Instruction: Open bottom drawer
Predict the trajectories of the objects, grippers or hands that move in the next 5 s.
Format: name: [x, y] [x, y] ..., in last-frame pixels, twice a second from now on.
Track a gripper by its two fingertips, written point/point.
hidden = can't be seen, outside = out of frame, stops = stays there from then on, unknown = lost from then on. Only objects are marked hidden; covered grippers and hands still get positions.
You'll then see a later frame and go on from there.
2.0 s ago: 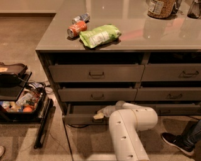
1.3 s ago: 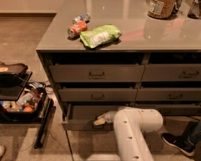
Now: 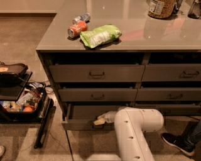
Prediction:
robot gripper: [94, 123]/[95, 119] [94, 123]/[96, 118] [94, 125]/[95, 124] [94, 125]/[95, 124] [93, 124]/[95, 123] [92, 122]/[94, 120] [91, 118]/[93, 117] [92, 116]/[93, 115] [95, 113]/[94, 114] [95, 113]/[94, 114] [95, 115]/[94, 116]

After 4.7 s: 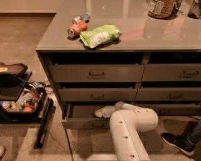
gray drawer with metal handle: [97, 117] [97, 117] [97, 121] [97, 121] [97, 121] [97, 121] [97, 121] [97, 121] [97, 121] [97, 124] [97, 124]
robot gripper: [95, 113]/[94, 114] [96, 115]/[94, 116] [97, 120]/[96, 121] [97, 120]/[96, 121] [97, 120]/[96, 121] [96, 120]/[96, 120] [96, 121]/[96, 119] [97, 121]/[96, 122] [97, 123]/[96, 124] [98, 126]/[98, 127] [97, 126]/[97, 127]

